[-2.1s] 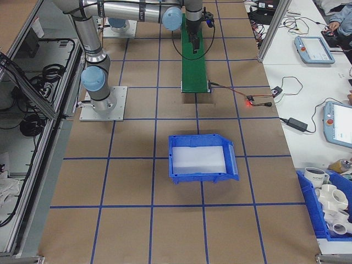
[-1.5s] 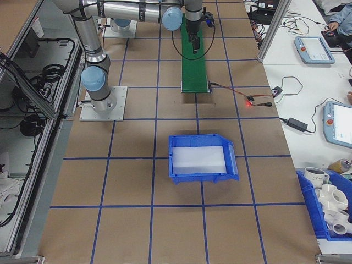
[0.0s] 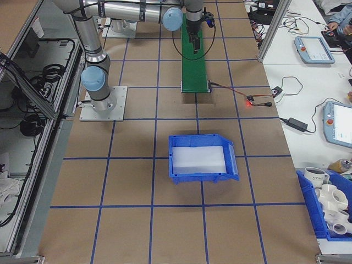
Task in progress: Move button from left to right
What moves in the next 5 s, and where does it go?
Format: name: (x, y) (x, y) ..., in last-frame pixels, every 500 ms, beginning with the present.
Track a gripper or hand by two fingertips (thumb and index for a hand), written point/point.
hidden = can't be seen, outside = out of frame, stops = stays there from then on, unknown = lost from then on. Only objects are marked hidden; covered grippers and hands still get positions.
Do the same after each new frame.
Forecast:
robot's left gripper: outside outside outside outside outside outside outside outside (193, 10)/(193, 10) (193, 11)/(193, 14) (193, 8)/(193, 14)

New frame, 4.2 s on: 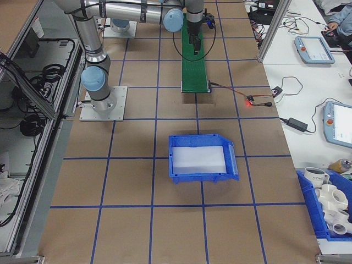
robot's left gripper: (193, 11)/(193, 11) (193, 8)/(193, 14) (193, 8)/(193, 14) outside/(188, 6) outside outside outside stops
robot's right gripper: (192, 44)/(196, 55) (193, 44)/(197, 55) (193, 46)/(197, 57) (193, 46)/(197, 57) (198, 44)/(202, 55) (201, 44)/(202, 56) (202, 42)/(200, 55) (201, 42)/(198, 54) (201, 45)/(195, 56) (199, 50)/(195, 58) (195, 63)/(195, 63)

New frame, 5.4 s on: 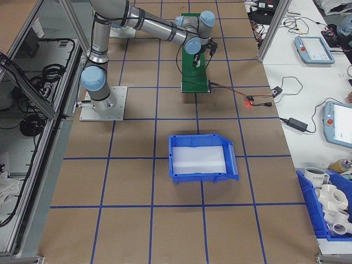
green push button with white base: (195, 64) (199, 71) (200, 89) (198, 117) (198, 137) (198, 150) (199, 162) (199, 164) (200, 164) (199, 162) (199, 161)
human hand on the left: outside (333, 25)/(334, 29) (331, 24)/(333, 28) (329, 23)/(329, 26) (327, 22)/(328, 25) (327, 22)/(327, 25) (326, 22)/(327, 25) (327, 23)/(328, 26) (328, 24)/(329, 27) outside outside
robot's right gripper: (196, 65)/(196, 65) (200, 66)/(200, 66) (199, 87)/(199, 87) (194, 117)/(194, 117) (195, 142)/(195, 142) (194, 155)/(194, 155) (194, 159)/(195, 160) (194, 156)/(197, 168) (194, 153)/(199, 169) (195, 147)/(201, 163) (198, 111)/(202, 127)

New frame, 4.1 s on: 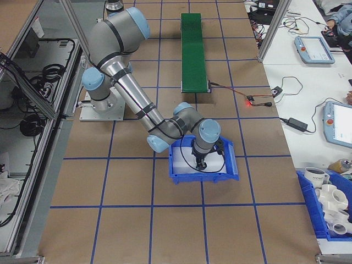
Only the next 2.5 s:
human hand on the left: (328, 24)/(329, 28) outside outside outside outside (341, 18)/(343, 21)
robot's right gripper: (194, 152)/(199, 169) (195, 145)/(201, 161) (199, 104)/(203, 120) (203, 61)/(206, 74) (197, 35)/(199, 46) (194, 31)/(196, 41)

